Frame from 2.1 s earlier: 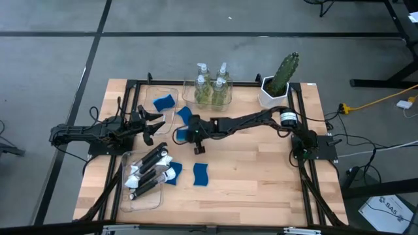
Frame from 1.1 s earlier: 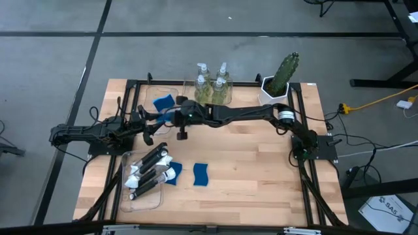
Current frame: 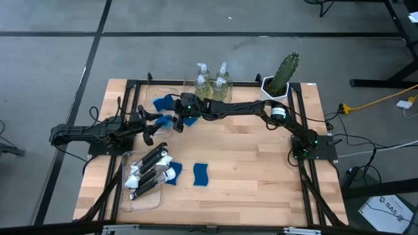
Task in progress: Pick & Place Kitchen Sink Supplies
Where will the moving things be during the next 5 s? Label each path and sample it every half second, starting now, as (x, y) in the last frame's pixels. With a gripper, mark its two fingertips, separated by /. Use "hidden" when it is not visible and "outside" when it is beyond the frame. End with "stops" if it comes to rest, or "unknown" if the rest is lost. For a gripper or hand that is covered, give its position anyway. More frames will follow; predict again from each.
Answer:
blue sponge: (164, 121) (167, 126) (169, 130) stops
blue sponge: (163, 103) (167, 108) (167, 112) stops
blue sponge: (188, 116) (189, 116) (190, 117) (191, 117) (190, 117) (191, 118) (193, 119) (189, 115) (171, 106) (165, 111) (164, 127)
small clear plastic bin: (160, 111) (163, 114) (163, 118) stops
robot's right gripper: (167, 117)/(169, 109) (177, 129)/(177, 120) (177, 128)/(177, 120) (197, 133)/(196, 126) (197, 126)/(197, 119) (196, 124)/(197, 119) (202, 124)/(202, 124) (198, 120)/(198, 120) (178, 110)/(178, 109) (171, 114)/(172, 112) (166, 124)/(170, 112)

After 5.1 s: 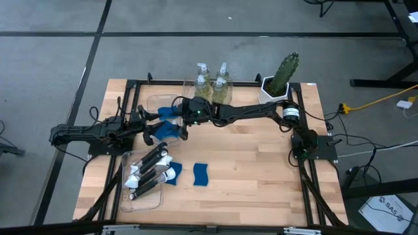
blue sponge: (201, 174) (201, 174) (201, 174) (201, 174) (201, 174) (200, 174) (198, 168) (197, 158) (195, 147) (189, 140) (179, 135)
robot's right gripper: (166, 127)/(169, 114) (176, 147)/(176, 134) (194, 192)/(192, 176) (203, 207)/(201, 190) (212, 202)/(208, 188) (205, 191)/(201, 177) (200, 180)/(199, 169) (199, 170)/(199, 170) (196, 159)/(196, 159) (188, 146)/(188, 146) (176, 133)/(176, 133)

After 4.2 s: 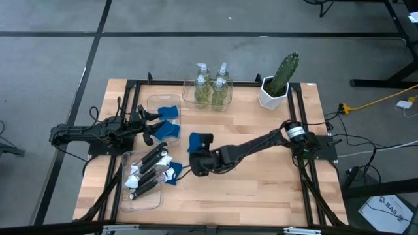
blue sponge: (195, 143) (185, 138) (175, 133) (165, 127) (163, 132) stops
robot's right gripper: (196, 150)/(196, 150) (183, 143)/(183, 143) (174, 126)/(174, 126) (170, 122)/(171, 117) (172, 131)/(173, 121) (177, 147)/(176, 137) (188, 157)/(186, 149) (204, 171)/(201, 164) (190, 178)/(187, 171) (184, 181)/(180, 175) (181, 181)/(177, 175)

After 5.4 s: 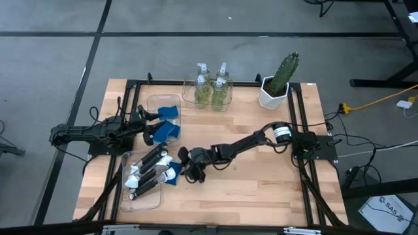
blue sponge: (173, 173) (173, 173) (173, 172) (172, 173) (170, 173) (171, 171) (177, 162) (184, 152) (188, 142) (181, 129) (173, 124)
robot's right gripper: (180, 174)/(176, 169) (180, 173)/(176, 168) (181, 170)/(177, 165) (183, 170)/(179, 165) (181, 173)/(177, 169) (177, 169)/(177, 169) (181, 164)/(181, 163) (191, 150)/(191, 150) (198, 142)/(198, 142) (186, 127)/(186, 127) (180, 120)/(180, 120)

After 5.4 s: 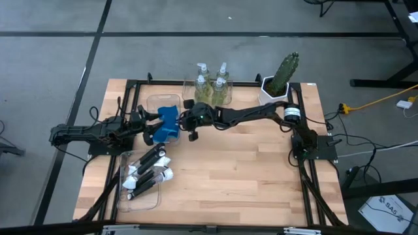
blue sponge: (170, 123) (169, 132) stops
robot's right gripper: (176, 120)/(176, 119) (177, 121)/(178, 110) (180, 134)/(179, 120) (202, 148)/(199, 133) (231, 153)/(225, 137) (248, 150)/(244, 134) (257, 151)/(253, 136) (257, 148)/(255, 133) (261, 150)/(258, 136) stops

